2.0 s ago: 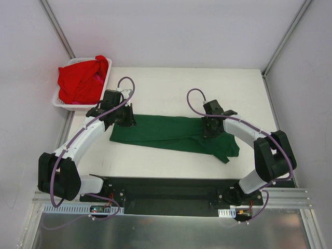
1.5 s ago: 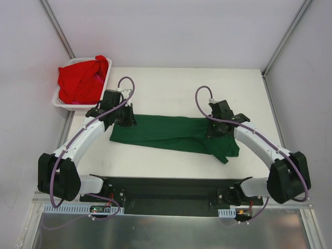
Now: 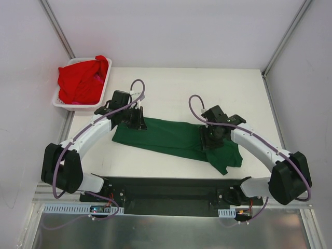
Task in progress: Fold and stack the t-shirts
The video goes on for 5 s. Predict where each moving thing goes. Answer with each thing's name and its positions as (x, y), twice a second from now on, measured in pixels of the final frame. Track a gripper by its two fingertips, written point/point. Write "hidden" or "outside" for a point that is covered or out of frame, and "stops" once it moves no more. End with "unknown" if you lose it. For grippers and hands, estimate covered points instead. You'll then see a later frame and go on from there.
green t-shirt: (177, 141) (177, 141) (177, 141) (177, 141) (170, 132) (168, 129) stops
robot's left gripper: (147, 128)/(148, 128) (180, 129)/(180, 129) (198, 136)/(198, 136) (200, 136)/(201, 136) (190, 124)/(190, 124) (187, 122)/(190, 123) (190, 117)/(193, 119) (193, 121)/(195, 123) (188, 126)/(192, 129) (191, 123)/(194, 125) (193, 125)/(196, 128)
robot's right gripper: (203, 149)/(211, 148) (215, 145)/(223, 145) (231, 139)/(231, 139) (231, 139)/(231, 139) (231, 139)/(231, 139) (220, 144)/(227, 145) (215, 147)/(220, 150) (218, 144)/(223, 149) (219, 148)/(224, 153) stops

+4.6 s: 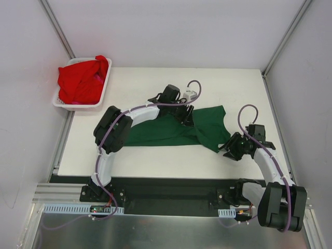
robot's left gripper: (191, 122)/(195, 125) (193, 126)/(196, 129) (196, 128)/(198, 130) (197, 129)/(197, 129) (197, 129)/(197, 129) (197, 129)/(197, 129) (197, 129)/(197, 129) (197, 129)/(197, 129) (197, 129)/(197, 129) (197, 130)/(197, 130) (194, 134)/(195, 134)
robot's right gripper: (219, 149)/(224, 154) (220, 149)/(224, 154) (220, 150)/(224, 154) (220, 151)/(224, 155) (220, 149)/(224, 154) (219, 146)/(223, 150) (219, 146)/(221, 149) (219, 147)/(221, 149) (219, 147)/(220, 148) (219, 148)/(219, 148) (221, 143)/(221, 143)

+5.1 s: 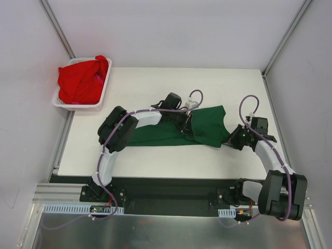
robot's left gripper: (194, 134)/(194, 134) (190, 137)/(190, 137) (189, 135)/(189, 135) (183, 133)/(183, 133) (182, 133)/(183, 133) (182, 134)/(183, 134) (182, 134)/(183, 135) (181, 133)/(186, 136) (178, 129)/(183, 133) (169, 125)/(169, 125) (152, 123)/(152, 123)
robot's right gripper: (222, 142)/(222, 142) (220, 139)/(220, 139) (215, 129)/(215, 129) (215, 125)/(215, 125) (215, 124)/(215, 124) (215, 125)/(215, 125) (215, 126)/(215, 126) (213, 125)/(218, 129) (218, 115)/(223, 118) (208, 123)/(208, 123) (189, 128)/(189, 128)

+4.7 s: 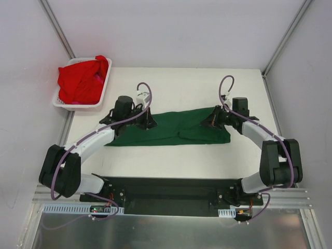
robot's left gripper: (157, 124)/(158, 124) (151, 124)/(151, 124) (150, 123)/(150, 123) (148, 124)/(148, 124) (148, 130)/(148, 130) (151, 116)/(152, 116) (144, 108)/(144, 108) (142, 108)/(142, 108) (143, 112)/(143, 112) (142, 115)/(142, 115) (139, 124)/(139, 124)
robot's right gripper: (199, 124)/(199, 124) (181, 133)/(181, 133) (176, 135)/(176, 135) (175, 136)/(175, 136) (175, 133)/(175, 133) (185, 132)/(185, 132) (197, 148)/(197, 148) (204, 149)/(204, 149) (202, 152)/(202, 152) (201, 148)/(201, 148) (200, 145)/(200, 145)

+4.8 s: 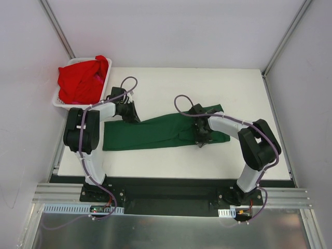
green t-shirt: (167, 130) (165, 129) (162, 128) (160, 126) (158, 124) (158, 124) (158, 124) (158, 124) (159, 124) (161, 126) (166, 130)
robot's left gripper: (140, 121)/(140, 121) (138, 126)/(138, 126) (138, 129)/(138, 129) (142, 134)/(143, 134) (148, 138)/(148, 138) (133, 119)/(133, 119) (125, 123)/(125, 123) (122, 122)/(122, 122) (129, 125)/(129, 125) (140, 130)/(141, 130) (150, 139)/(151, 139)
robot's right gripper: (200, 146)/(200, 146) (200, 144)/(200, 144) (199, 134)/(199, 134) (195, 119)/(195, 119) (194, 118)/(194, 118) (193, 119)/(193, 119) (193, 119)/(193, 119) (193, 119)/(193, 119) (192, 118)/(192, 118) stops

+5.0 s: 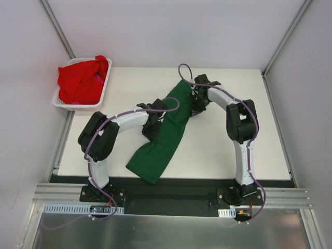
green t-shirt: (166, 131) (171, 137) (172, 138) (172, 138) (172, 138) (172, 138) (172, 138) (171, 136) (170, 132) stops
robot's left gripper: (152, 141)/(152, 141) (162, 154)/(163, 154) (155, 145)/(156, 145) (160, 133)/(160, 133) (172, 128)/(173, 128) (173, 113)/(173, 114) (171, 117)/(172, 117) (169, 110)/(170, 110) (171, 102)/(171, 102) (166, 96)/(166, 96) (173, 94)/(174, 94)
robot's right gripper: (191, 116)/(191, 116) (188, 111)/(188, 111) (197, 105)/(197, 105) (204, 111)/(204, 111) (206, 118)/(206, 118) (208, 120)/(208, 120) (209, 120)/(209, 120) (209, 120)/(209, 120) (210, 120)/(210, 120) (211, 118)/(211, 118) (253, 70)/(253, 70)

